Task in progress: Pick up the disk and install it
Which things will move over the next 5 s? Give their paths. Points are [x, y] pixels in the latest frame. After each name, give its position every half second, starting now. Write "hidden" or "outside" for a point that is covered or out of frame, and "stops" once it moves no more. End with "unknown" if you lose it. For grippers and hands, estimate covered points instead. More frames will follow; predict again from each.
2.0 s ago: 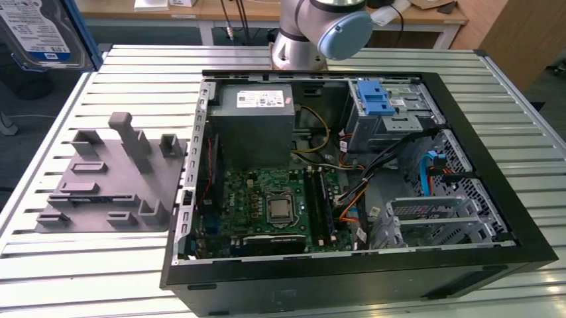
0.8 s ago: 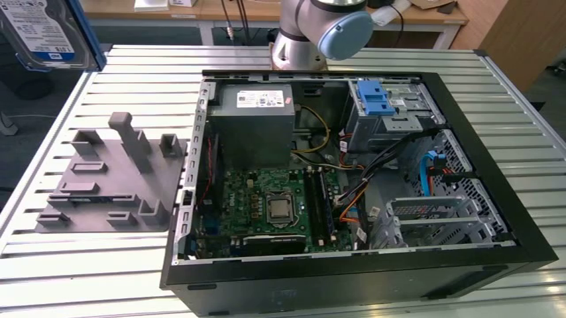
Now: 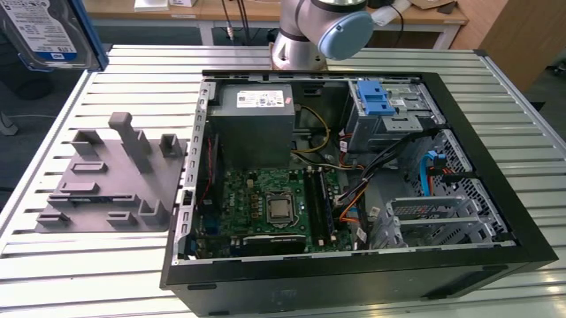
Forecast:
hard disk in blue caddy: [48, 25] [48, 25] [49, 25] [50, 25] [55, 25] [57, 25] [59, 25] [60, 25] [62, 25] stops

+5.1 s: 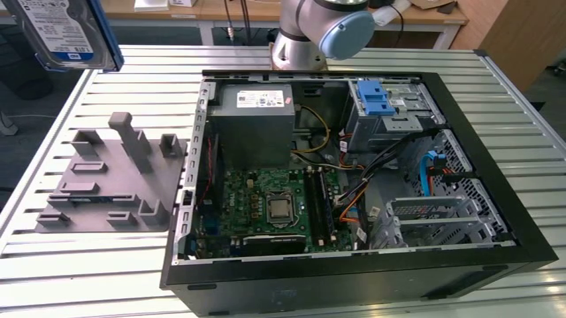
hard disk in blue caddy: [65, 25] [67, 25] [69, 25] [70, 25] [72, 25] [74, 25] [77, 25] [79, 25] [82, 25] [90, 25] [98, 25]

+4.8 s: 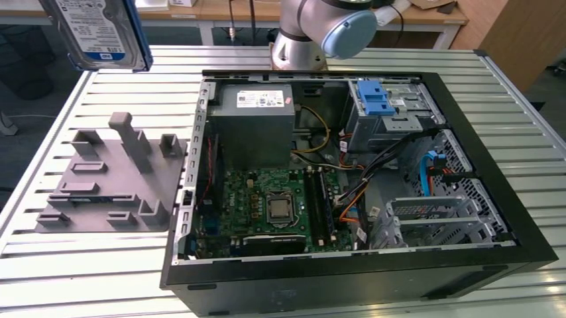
hard disk in blue caddy: [97, 25] [99, 25] [101, 25] [102, 25] [103, 25] [106, 25] [109, 25] [112, 25] [115, 25] [118, 25] [119, 25]

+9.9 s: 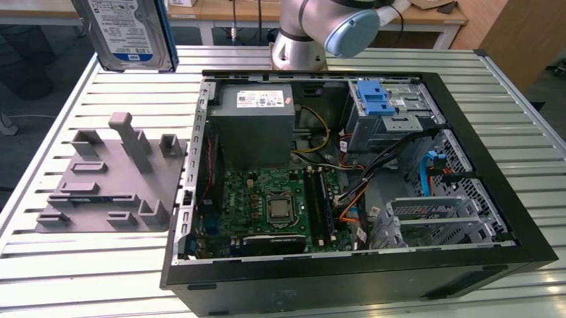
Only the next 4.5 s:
hard disk in blue caddy: [126, 26] [125, 28] [125, 29] [126, 29] [128, 29] [129, 29] [131, 29] [135, 29] [144, 29] [153, 29]

